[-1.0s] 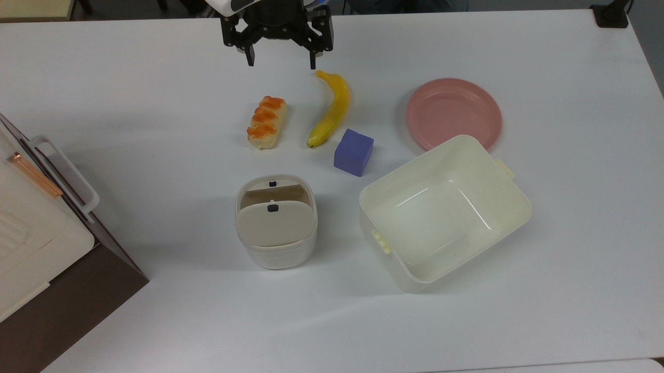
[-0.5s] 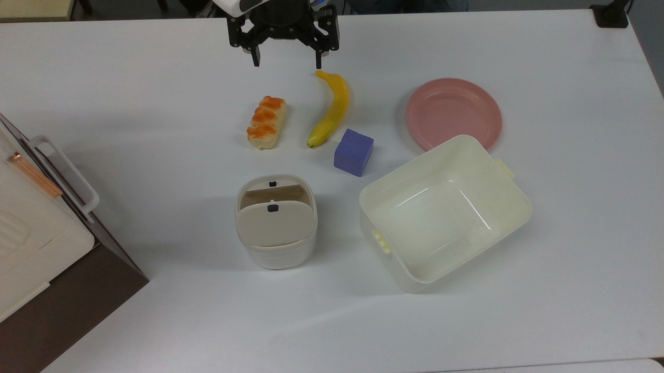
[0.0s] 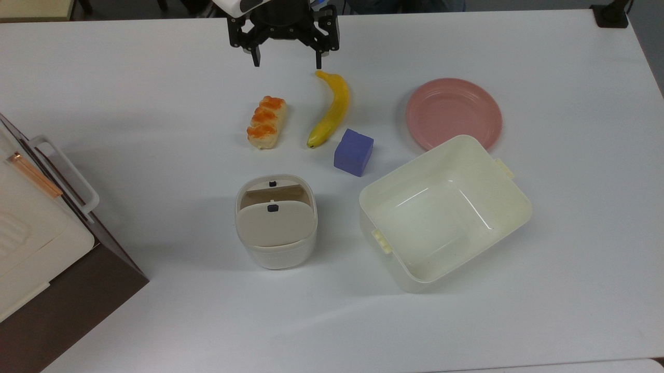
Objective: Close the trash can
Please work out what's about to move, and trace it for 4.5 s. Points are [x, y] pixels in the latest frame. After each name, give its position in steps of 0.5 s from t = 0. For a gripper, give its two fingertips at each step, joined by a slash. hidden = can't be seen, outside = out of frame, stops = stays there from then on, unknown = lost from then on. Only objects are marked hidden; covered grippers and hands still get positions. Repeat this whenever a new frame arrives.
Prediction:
gripper: [261, 64]/[317, 65] [256, 61]/[313, 63] [255, 61]/[311, 61] [287, 99]/[293, 98] [277, 183]/[277, 183] [265, 232]/[266, 232] [277, 202]/[277, 202] [280, 203]/[281, 202] [260, 113]/[279, 111] [246, 10]/[305, 5]

